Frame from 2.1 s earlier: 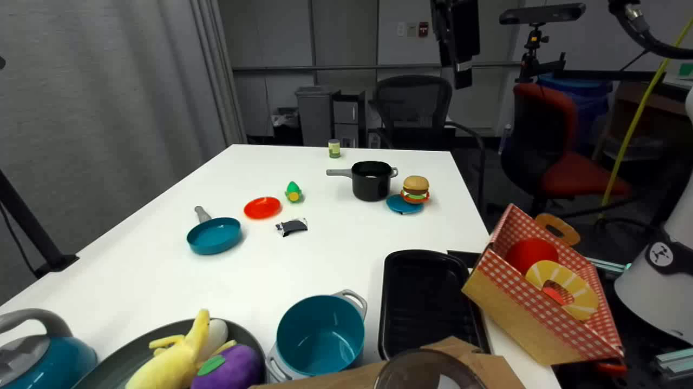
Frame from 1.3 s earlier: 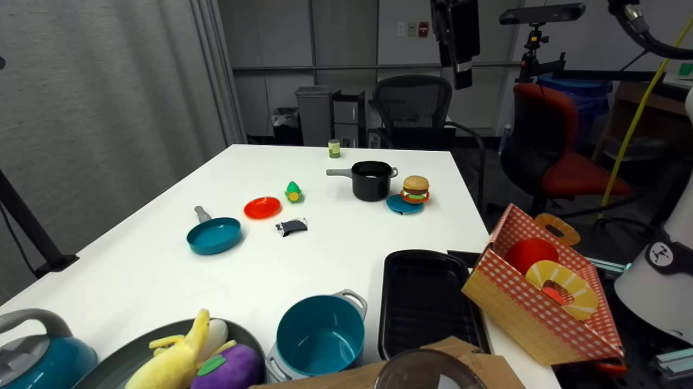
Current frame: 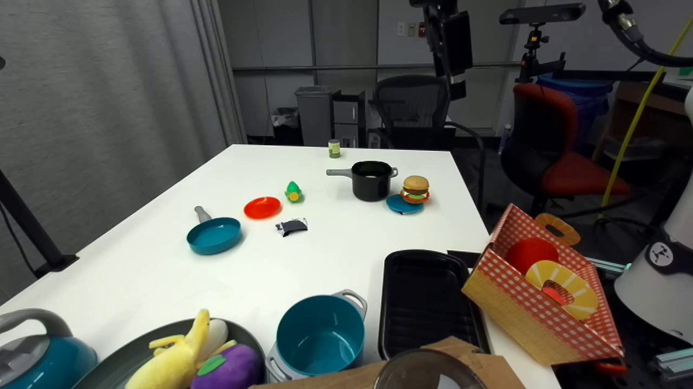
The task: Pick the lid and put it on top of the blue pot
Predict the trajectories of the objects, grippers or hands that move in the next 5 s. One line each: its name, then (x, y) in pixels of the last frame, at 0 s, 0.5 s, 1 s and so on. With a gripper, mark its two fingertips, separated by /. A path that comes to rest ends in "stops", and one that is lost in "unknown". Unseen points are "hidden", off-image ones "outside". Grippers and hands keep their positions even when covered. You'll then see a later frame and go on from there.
black robot gripper: (440, 77)/(458, 98) (422, 97)/(441, 121) (412, 121)/(432, 148) (408, 147)/(436, 177) (402, 177)/(443, 209) (403, 209)/(456, 246) (411, 250)/(477, 291) (421, 291)/(501, 341) (413, 311)/(498, 364) (410, 320)/(504, 376) (410, 327)/(517, 386)

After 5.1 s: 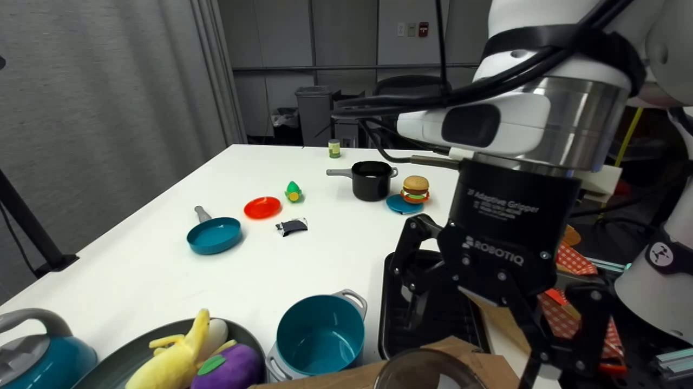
glass pot lid: (430, 387) (430, 387) (436, 387) (453, 388) (433, 388) (401, 380) (356, 357) (308, 330) (301, 326) (296, 323) (301, 326)
black robot gripper: (410, 328)/(521, 388) (401, 337)/(508, 388) (410, 370)/(518, 388) (426, 388)/(513, 388) (424, 388)/(460, 388) (395, 374)/(410, 382) (353, 345)/(364, 354) (309, 312)/(319, 321) (302, 308)/(311, 317) (297, 306)/(306, 315) (302, 311)/(310, 319)

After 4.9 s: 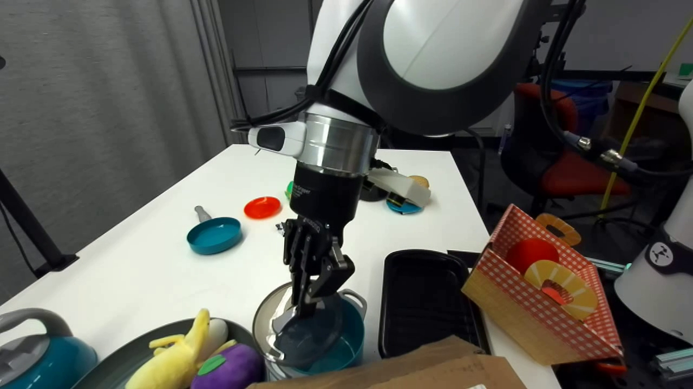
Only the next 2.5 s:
glass pot lid: (298, 324) (309, 330) (317, 333) stops
black robot gripper: (299, 308)/(307, 317) (310, 314)/(320, 323) (316, 306)/(336, 327) (317, 287)/(350, 327) (327, 274)/(360, 316) (336, 262)/(370, 304)

